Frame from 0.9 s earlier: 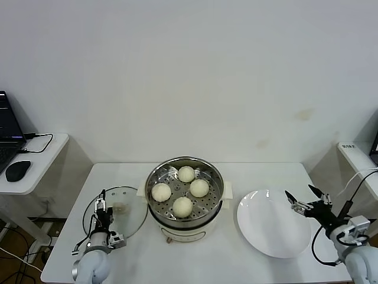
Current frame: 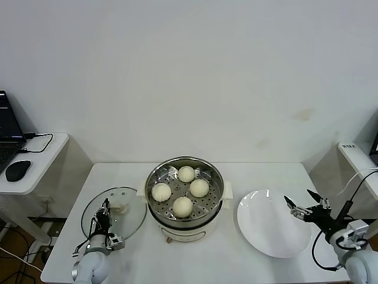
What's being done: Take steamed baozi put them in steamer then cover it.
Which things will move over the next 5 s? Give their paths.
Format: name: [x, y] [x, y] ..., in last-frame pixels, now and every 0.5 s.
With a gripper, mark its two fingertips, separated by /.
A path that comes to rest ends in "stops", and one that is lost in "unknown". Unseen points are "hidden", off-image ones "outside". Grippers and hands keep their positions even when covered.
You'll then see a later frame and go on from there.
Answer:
glass lid with cream handle: [114, 215] [106, 213] [88, 202] [79, 187] [111, 178] [157, 178] [180, 181] [185, 184] [185, 187] stops
robot's left gripper: [108, 196]/[110, 201] [106, 199]/[106, 200] [88, 186]/[89, 187] [63, 168]/[64, 169] [94, 153]/[95, 155] [152, 157]/[153, 159] [174, 159]/[174, 161] [182, 161]/[182, 163] [183, 165]/[183, 167] stops
robot's right gripper: [311, 191]/[289, 195] [312, 194]/[290, 198] [316, 199]/[294, 202] [315, 203]/[293, 204] [313, 206]/[290, 207] [312, 210]/[290, 210] [311, 211]/[289, 211] stops

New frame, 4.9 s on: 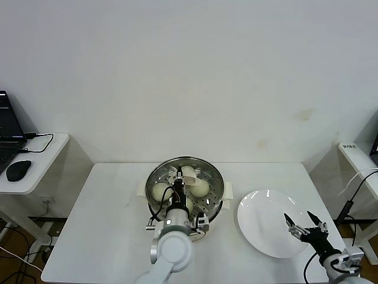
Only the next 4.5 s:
robot's left gripper: [182, 167]/[182, 169] [184, 167]/[184, 169] [185, 167]/[185, 170] [183, 162]/[185, 176] [178, 163]/[181, 181] [168, 162]/[173, 181] [131, 157]/[146, 175] [106, 196]/[131, 206] [99, 226]/[126, 231] [100, 233]/[127, 237]
robot's right gripper: [310, 213]/[289, 213] [311, 214]/[289, 215] [311, 215]/[289, 215] [311, 215]/[289, 216] [312, 215]/[290, 216] [310, 217]/[288, 218] [302, 215]/[280, 217] [287, 222]/[265, 225] [281, 226]/[259, 230] [283, 227]/[260, 232]

